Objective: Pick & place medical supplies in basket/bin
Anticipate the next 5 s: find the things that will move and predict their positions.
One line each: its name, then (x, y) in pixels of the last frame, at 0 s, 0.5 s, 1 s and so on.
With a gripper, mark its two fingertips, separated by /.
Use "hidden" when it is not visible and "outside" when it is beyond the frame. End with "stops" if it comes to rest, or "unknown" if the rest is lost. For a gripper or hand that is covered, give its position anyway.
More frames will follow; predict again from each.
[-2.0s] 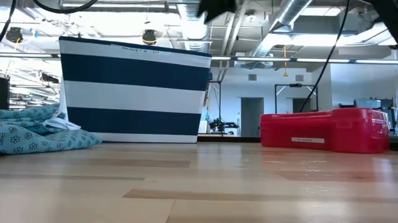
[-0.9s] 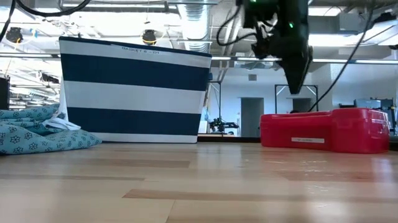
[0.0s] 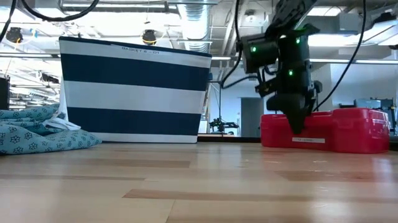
red plastic first aid box: (325, 130) (298, 87) (271, 44) (233, 7) (172, 25) (149, 48) hidden hidden hidden hidden hidden
navy and white striped basket: (134, 92) (134, 92) (134, 92) (134, 92) (134, 92) (135, 91) (137, 89) (142, 89) stops
robot's right gripper: (296, 134)/(301, 129) (302, 134)/(303, 132) (290, 88)/(290, 88) outside outside (153, 55)/(156, 54) (159, 54)/(164, 50) outside outside outside (325, 8)/(316, 14)

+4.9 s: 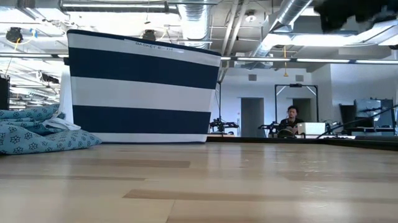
robot's left gripper: outside outside outside outside (78, 4)/(78, 4) (82, 28)/(82, 28) (76, 42)/(76, 42) (72, 43)/(72, 43) stops
robot's right gripper: outside/(316, 3) (331, 18)/(323, 24) (332, 30)/(324, 35) (324, 36)/(318, 40) stops

